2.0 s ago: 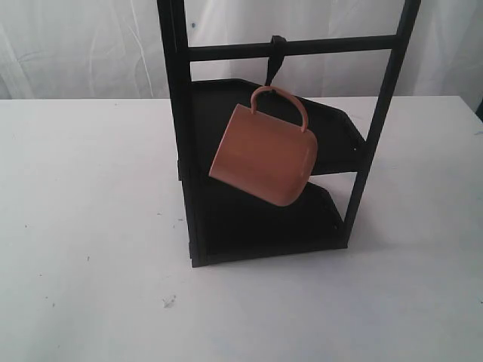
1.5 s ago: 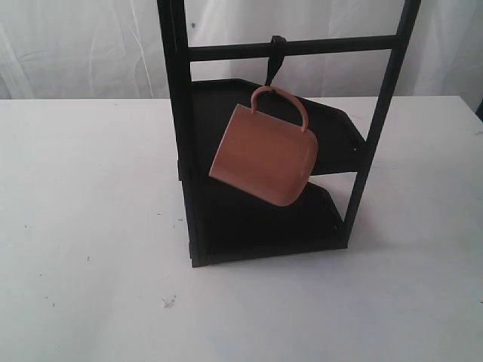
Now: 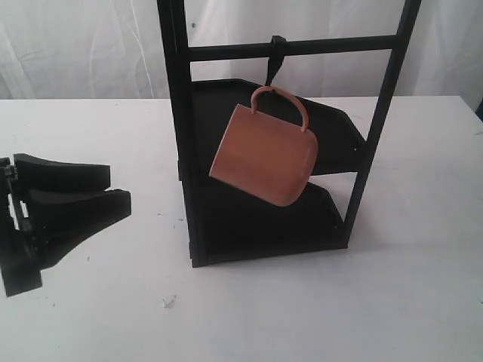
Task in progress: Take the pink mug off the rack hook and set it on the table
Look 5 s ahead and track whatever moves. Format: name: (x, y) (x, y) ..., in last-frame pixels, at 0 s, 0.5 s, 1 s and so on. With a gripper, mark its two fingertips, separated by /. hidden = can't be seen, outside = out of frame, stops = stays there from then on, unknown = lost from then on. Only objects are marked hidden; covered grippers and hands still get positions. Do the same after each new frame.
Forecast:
pink mug: (265, 151) (265, 151) (265, 151) (268, 151) (271, 152) (272, 151) (273, 151) (281, 150) (290, 150) stops
black shelf rack with hook: (270, 143) (270, 143) (270, 143) (270, 143) (270, 143) (270, 143) (271, 143) (275, 143) (279, 143) stops
robot's left gripper: (111, 179)/(132, 202) (189, 156)/(216, 180) (197, 155)/(224, 180) (233, 156)/(259, 184) (247, 164)/(274, 192) (252, 172)/(278, 197) (252, 165)/(278, 189) (269, 174)/(299, 201) (271, 171)/(300, 196) (263, 173)/(301, 200) (272, 178)/(301, 202)

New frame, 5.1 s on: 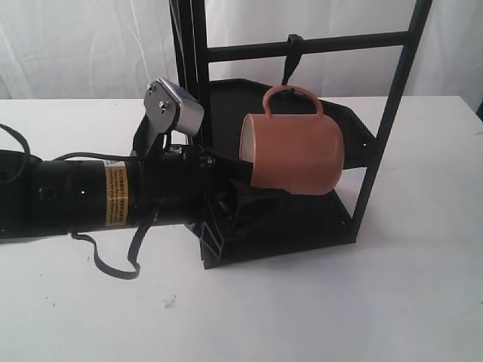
pink mug: (293, 149) (292, 149) (292, 149) (300, 151) (300, 152) (303, 152) (301, 148) (303, 145) (307, 143) (321, 175) (318, 225)
robot's left gripper: (264, 181)/(293, 204) (262, 184)/(295, 220) (278, 166)/(320, 202) (308, 151)/(353, 186) (317, 160)/(357, 191) (320, 165)/(348, 186) (319, 146)/(347, 167) (320, 135)/(348, 157) (323, 138)/(351, 161) (340, 176)/(363, 208) (331, 251)/(349, 288)

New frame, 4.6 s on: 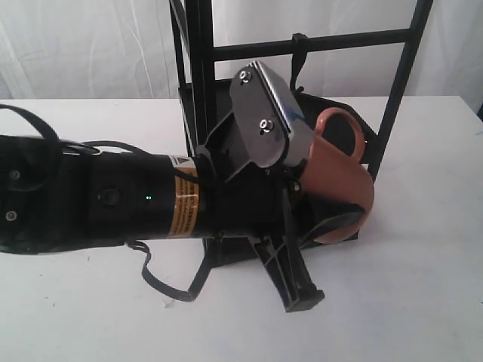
pink mug: (325, 183) (317, 236) (314, 257) (312, 255) (304, 267) (275, 279) (213, 269) (122, 290) (52, 317) (92, 298) (91, 269)
robot's left gripper: (343, 187)/(365, 220) (332, 259)/(351, 295) (335, 268)/(355, 304) (330, 261)/(351, 296) (326, 266)/(346, 299) (309, 296)/(329, 330) (235, 260)/(259, 284) (142, 263)/(168, 281) (72, 335)/outside (136, 312)/(156, 341) (124, 264)/(148, 280)

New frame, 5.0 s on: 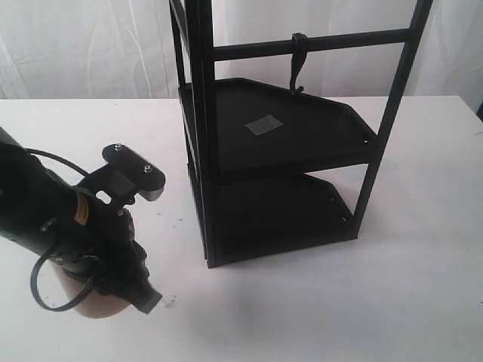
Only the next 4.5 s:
pink mug: (91, 269) (121, 284) (130, 275) stops
robot's left gripper: (124, 264)/(148, 280) (144, 280)/(166, 295) (154, 272)/(177, 287) (146, 280)/(176, 298) (134, 247)/(168, 266) (96, 232)/(99, 234) outside outside outside outside

